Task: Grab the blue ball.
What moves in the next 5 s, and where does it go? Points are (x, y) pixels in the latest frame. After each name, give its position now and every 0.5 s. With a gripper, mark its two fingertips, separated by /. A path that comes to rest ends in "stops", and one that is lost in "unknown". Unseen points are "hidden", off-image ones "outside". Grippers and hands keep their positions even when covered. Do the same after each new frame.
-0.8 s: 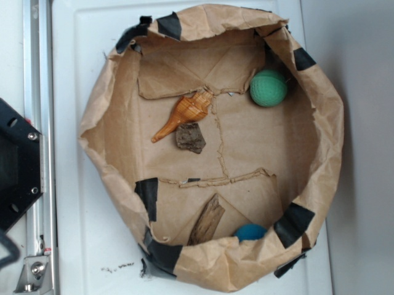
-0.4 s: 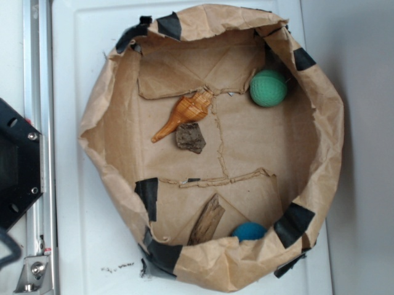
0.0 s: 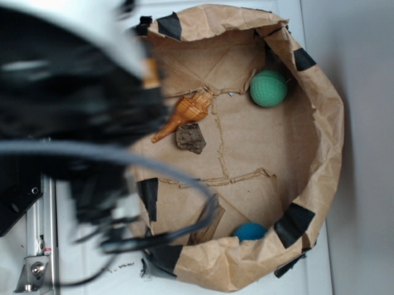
blue ball: (250, 240) (250, 240) (250, 240) (250, 240) (250, 240) (250, 240) (250, 240) (250, 240) (252, 242) (257, 244) (253, 249)
black robot gripper: (120, 191)/(139, 114) (220, 154)/(242, 87) (249, 137)/(284, 82) (185, 153)/(239, 111) (184, 183)/(234, 142) (189, 203)/(237, 162) (195, 205)/(242, 165) (207, 208)/(253, 170) (230, 228)/(277, 194) (246, 238)/(291, 209) (238, 245)/(285, 222)

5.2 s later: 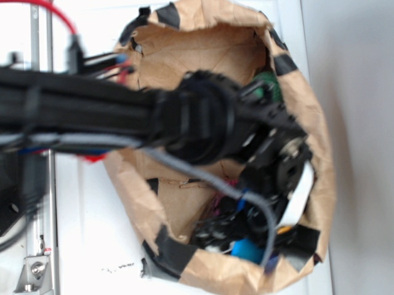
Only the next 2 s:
blue ball: (250, 251) (256, 253) (262, 254) hidden hidden
black robot gripper: (231, 248)/(281, 227) (227, 256)/(281, 239) (243, 261)/(280, 246) (227, 229)/(267, 210) (212, 197)/(254, 174)

